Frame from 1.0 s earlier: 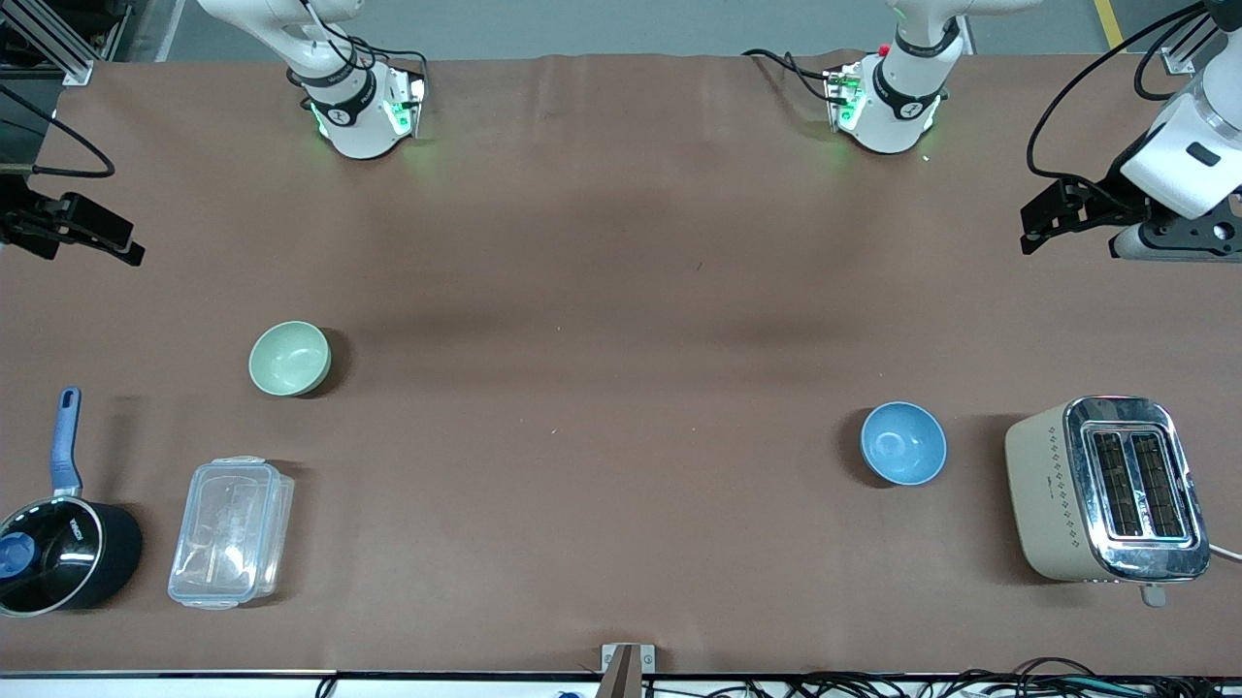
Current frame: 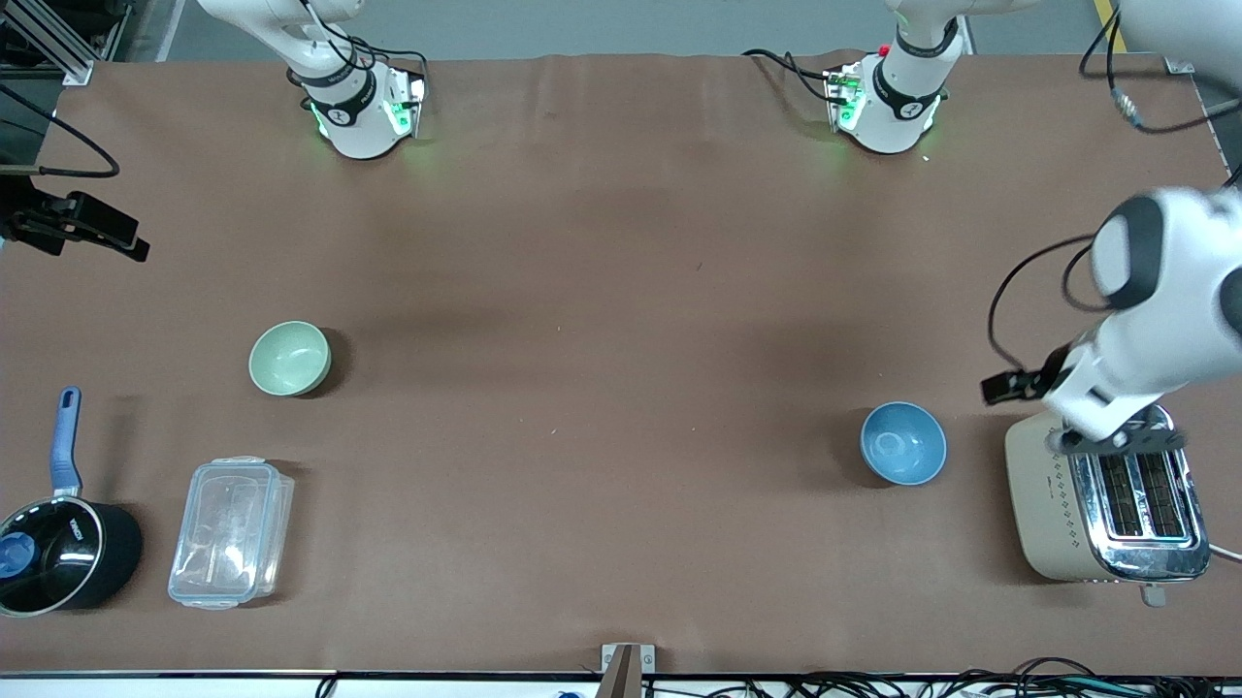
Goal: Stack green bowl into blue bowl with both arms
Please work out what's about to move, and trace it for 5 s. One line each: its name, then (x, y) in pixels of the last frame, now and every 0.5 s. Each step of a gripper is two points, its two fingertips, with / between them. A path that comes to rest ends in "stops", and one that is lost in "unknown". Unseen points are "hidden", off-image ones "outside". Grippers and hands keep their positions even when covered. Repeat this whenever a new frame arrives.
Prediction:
green bowl: (289, 359) (289, 359) (289, 359) (289, 359) (289, 359) (298, 354) (340, 335) (399, 307) (525, 302) (620, 306) (628, 311)
blue bowl: (902, 444) (902, 444) (898, 446) (852, 448) (713, 405) (633, 362) (607, 347) stops
robot's left gripper: (989, 401)/(1055, 398) (953, 450)/(1006, 445) (934, 449)/(959, 446) (891, 451)/(894, 451) (751, 402)/(754, 401) (653, 347)/(656, 347) (631, 356)/(655, 355) (785, 431)/(845, 418) (937, 361)/(1016, 347) (1043, 262)/(1131, 259) (1033, 229)/(1118, 228)
robot's right gripper: (66, 249)/(144, 254) (84, 281)/(156, 282) (160, 323)/(218, 323) (217, 349)/(269, 349) (251, 356)/(292, 355) (267, 362)/(274, 362) (259, 345)/(262, 345) (318, 308)/(322, 308) (497, 298)/(500, 298) (591, 306)/(594, 306) (594, 308)/(597, 308)

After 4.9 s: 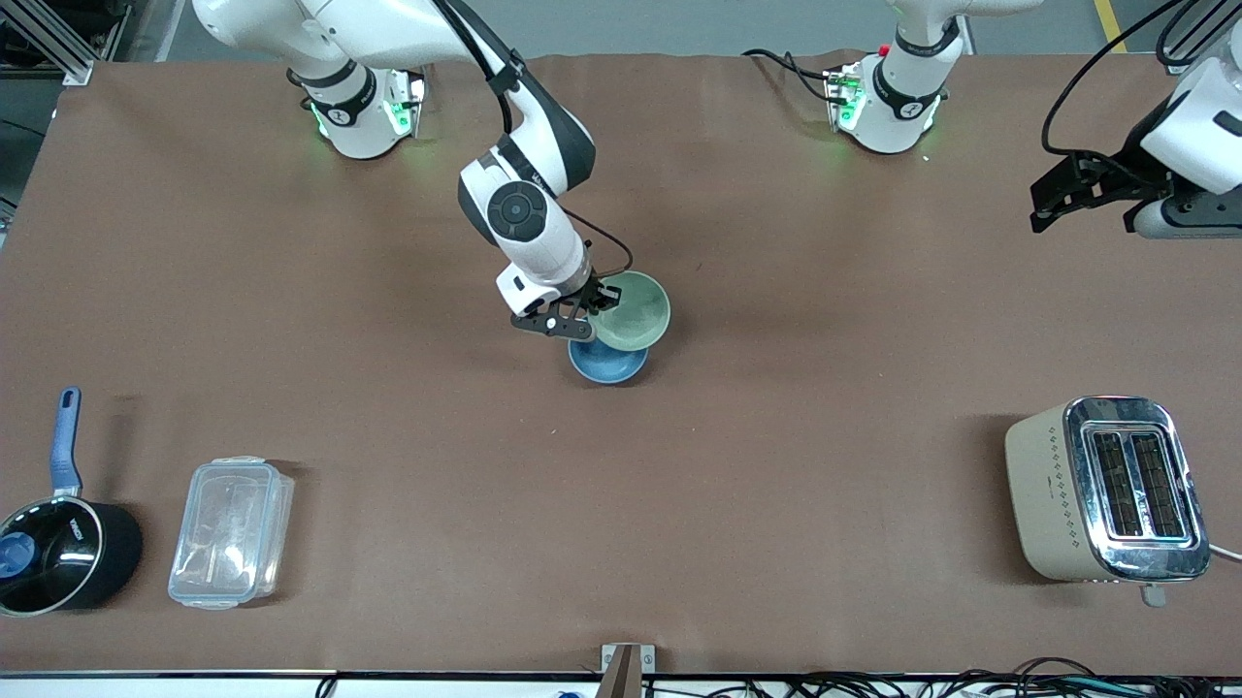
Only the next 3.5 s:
green bowl: (629, 310) (625, 318) (617, 330) (613, 335) stops
robot's left gripper: (1038, 226)/(1123, 226) (1024, 249)/(1107, 249) (1013, 252)/(1098, 259) (1019, 252)/(1104, 261) stops
robot's right gripper: (593, 308)/(596, 309) (588, 315)/(591, 315) (582, 324)/(585, 325) (579, 326)/(584, 327) (554, 325)/(593, 333) (365, 300)/(429, 319) (97, 267)/(175, 283) (31, 247)/(115, 254)

